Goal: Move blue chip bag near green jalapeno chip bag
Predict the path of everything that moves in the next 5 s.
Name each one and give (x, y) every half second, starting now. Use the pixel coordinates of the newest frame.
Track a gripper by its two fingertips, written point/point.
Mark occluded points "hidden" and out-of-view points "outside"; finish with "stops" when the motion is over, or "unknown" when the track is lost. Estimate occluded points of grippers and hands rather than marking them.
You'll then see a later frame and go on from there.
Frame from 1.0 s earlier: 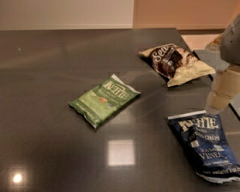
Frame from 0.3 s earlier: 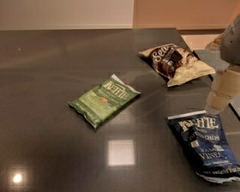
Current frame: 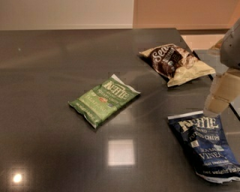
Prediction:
blue chip bag: (206, 146) (206, 146) (206, 146) (206, 146) (206, 146) (205, 145) (200, 143) (188, 126) (175, 108) (162, 97) (150, 95)
robot gripper: (209, 116)/(209, 52) (198, 132)/(213, 75) (189, 145)/(214, 95) (189, 155)/(216, 113) (190, 159)/(213, 131) (193, 152)/(202, 140) (192, 143)/(197, 137) (180, 126)/(185, 121) (167, 108)/(171, 103) (154, 97)/(158, 93) (143, 95)/(148, 91)

